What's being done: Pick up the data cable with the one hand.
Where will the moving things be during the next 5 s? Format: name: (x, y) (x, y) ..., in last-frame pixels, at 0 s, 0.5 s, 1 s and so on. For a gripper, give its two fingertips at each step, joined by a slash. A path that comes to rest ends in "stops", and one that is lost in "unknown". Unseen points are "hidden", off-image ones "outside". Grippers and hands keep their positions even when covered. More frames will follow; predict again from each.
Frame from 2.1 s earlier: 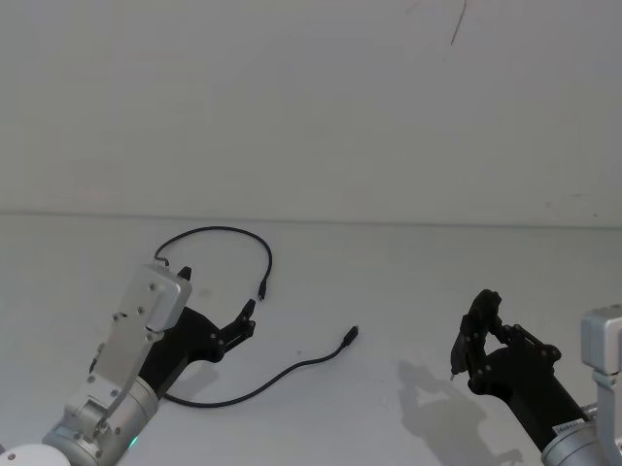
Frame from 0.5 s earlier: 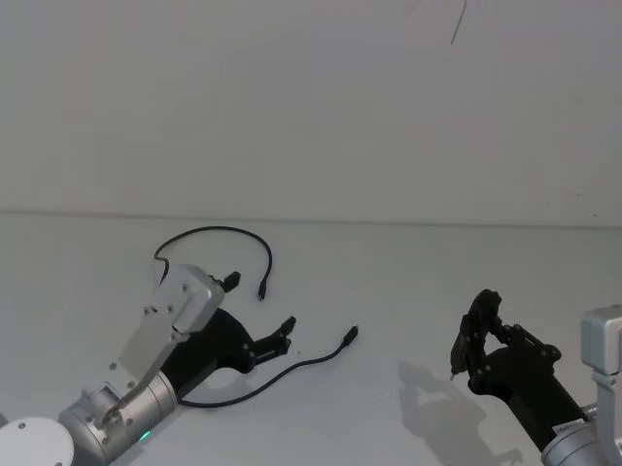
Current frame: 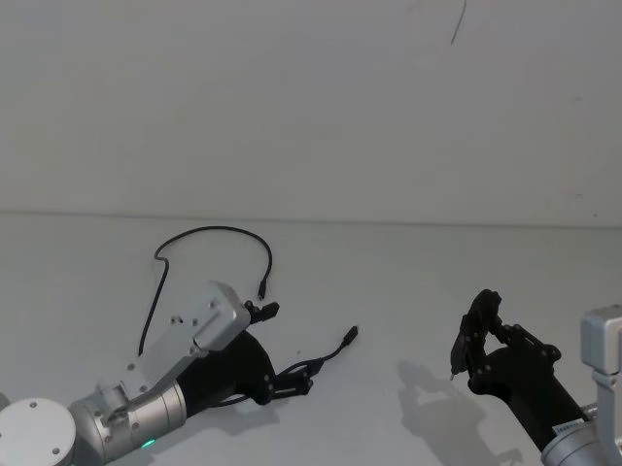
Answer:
black data cable: (233, 320) (233, 320) (233, 320) (233, 320) (233, 320) (233, 320) (233, 320) (236, 322) (239, 316) (244, 321) (239, 338)
robot's left gripper: (277, 310)/(318, 364) (272, 330)/(309, 384) (264, 325)/(302, 375) (277, 335)/(312, 383) (286, 346)/(321, 394) (289, 354)/(319, 394) (298, 366)/(312, 385) (301, 375)/(304, 379) (303, 357)/(306, 361) (298, 367)/(300, 372) (275, 397)/(276, 403)

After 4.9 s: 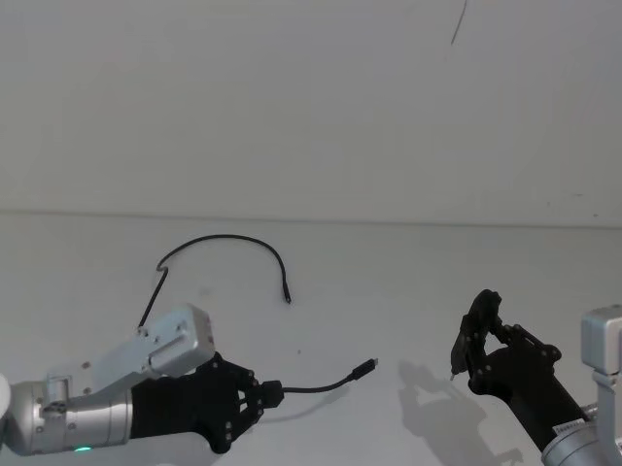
black data cable: (239, 336) (237, 345) (239, 348) (239, 348) (239, 348) (239, 348) (239, 348) (239, 348) (232, 349) (230, 350) (239, 349)
black electric screwdriver: (473, 331) (473, 331) (457, 326) (429, 317) (428, 313) (411, 332) (408, 345) (416, 332) (418, 324) (417, 323) (411, 323)
robot's left gripper: (279, 392)/(280, 397) (273, 405)/(275, 411) (275, 409)/(276, 415) (275, 410)/(277, 416) (275, 411)/(277, 417) (275, 411)/(277, 417) (275, 411)/(277, 417) (275, 411)/(277, 417) (271, 414)/(273, 419) (267, 417)/(269, 422) (284, 413)/(286, 419)
robot's right gripper: (466, 320)/(484, 316) (466, 320)/(484, 316) (451, 316)/(469, 312) (424, 306)/(441, 301) (423, 301)/(440, 297) (405, 322)/(422, 316) (402, 334)/(419, 329) (410, 322)/(427, 317) (413, 313)/(430, 309) (413, 310)/(430, 306) (405, 314)/(422, 308)

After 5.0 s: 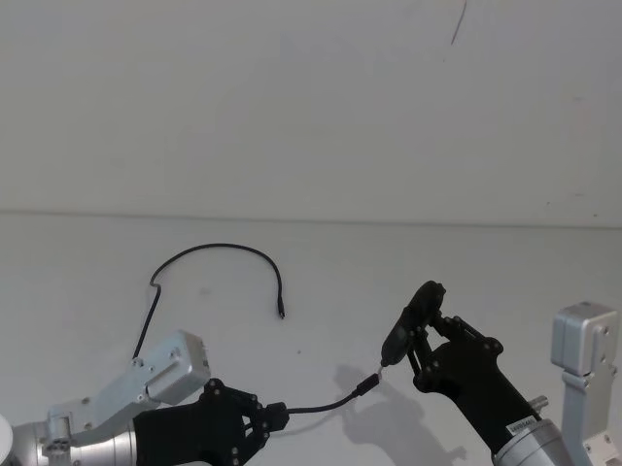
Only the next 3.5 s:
robot's left gripper: (284, 413)/(286, 419) (287, 411)/(289, 417) (282, 415)/(284, 420) (283, 414)/(285, 419) (277, 405)/(279, 410) (274, 400)/(276, 405) (277, 405)/(279, 410) (284, 413)/(286, 419)

